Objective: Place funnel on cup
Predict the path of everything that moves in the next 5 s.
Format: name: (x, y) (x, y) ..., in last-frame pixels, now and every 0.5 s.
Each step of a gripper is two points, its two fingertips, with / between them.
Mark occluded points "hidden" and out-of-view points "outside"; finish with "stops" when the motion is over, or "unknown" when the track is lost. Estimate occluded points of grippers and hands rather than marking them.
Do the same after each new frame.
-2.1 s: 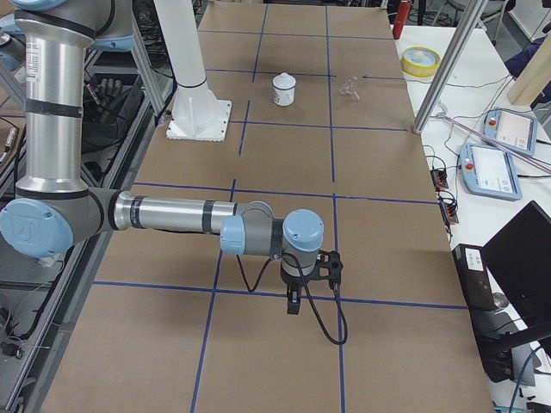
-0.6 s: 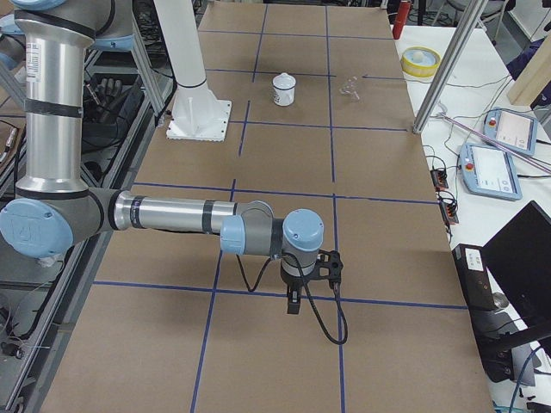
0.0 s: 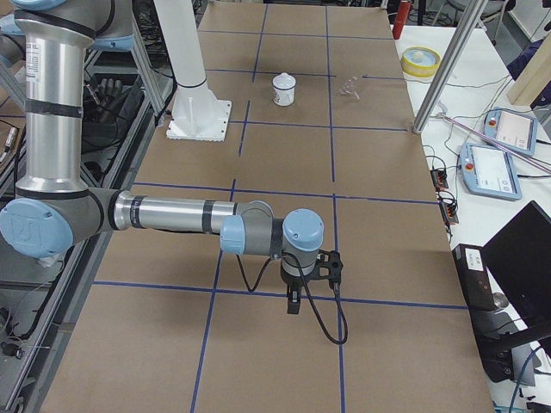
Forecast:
robot's left gripper: outside outside (322, 7)/(324, 14) (317, 21)/(321, 27) (310, 37)/(318, 43) (293, 54)/(304, 60) (278, 64)/(290, 72) (277, 71)/(289, 78) (276, 74)/(287, 82) stops

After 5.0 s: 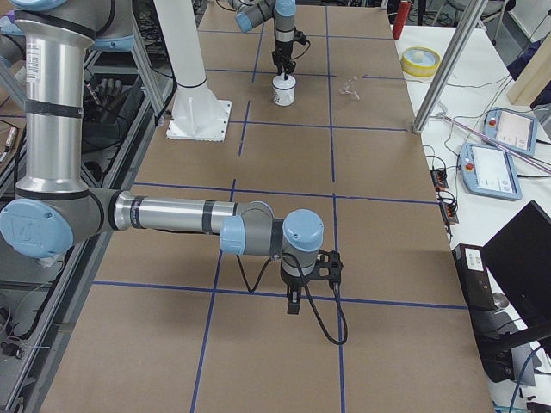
white cup lid: (284, 79) (281, 75) (277, 71) (274, 67) (272, 71) (272, 74) stops
robot's left gripper: (279, 78)/(285, 82) (284, 69)/(288, 71) (279, 55)/(284, 57) (270, 63)/(274, 66) (269, 70)/(273, 73) (269, 73)/(273, 76) (269, 72)/(276, 77) (281, 57)/(294, 62) (309, 52)/(324, 51) (331, 59)/(346, 51) (347, 68)/(361, 59)

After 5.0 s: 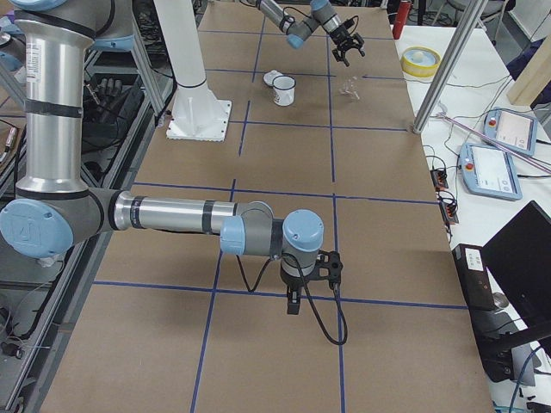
clear funnel: (350, 88) (350, 88) (350, 88) (350, 88) (349, 87) (337, 78) (326, 69) (314, 59) (301, 64) (287, 68) (283, 74)
robot's left gripper: (347, 69)/(361, 60) (346, 76)/(360, 67) (349, 80)/(361, 72) (351, 84)/(363, 76) (354, 85)/(359, 82) (361, 76)/(361, 76) (352, 71)/(353, 71) (325, 62)/(326, 62) (302, 68)/(303, 69) (293, 76)/(294, 76) (291, 82)/(292, 82)

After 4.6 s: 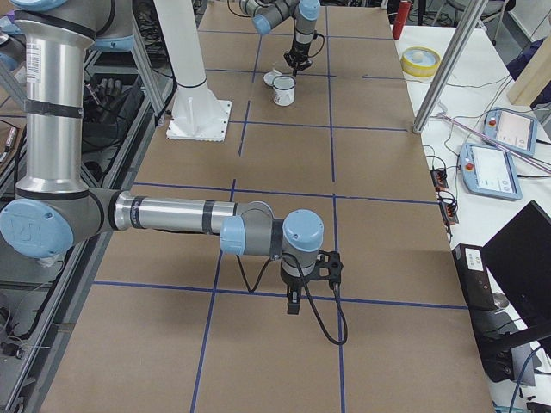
clear funnel: (283, 69) (283, 75) (283, 82) stops
robot's left gripper: (293, 77)/(293, 78) (291, 83)/(292, 83) (290, 85)/(291, 86) (291, 85)/(292, 86) (287, 83)/(296, 87) (297, 64)/(312, 72) (319, 33)/(328, 41) (323, 5)/(325, 14) outside stops

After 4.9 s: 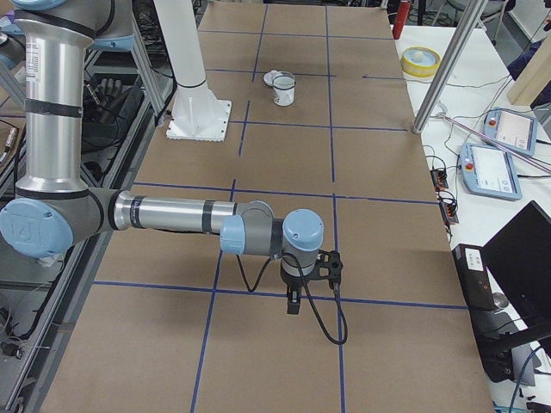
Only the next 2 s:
robot's left gripper: outside outside outside/(317, 2) outside/(310, 4) outside/(307, 1)

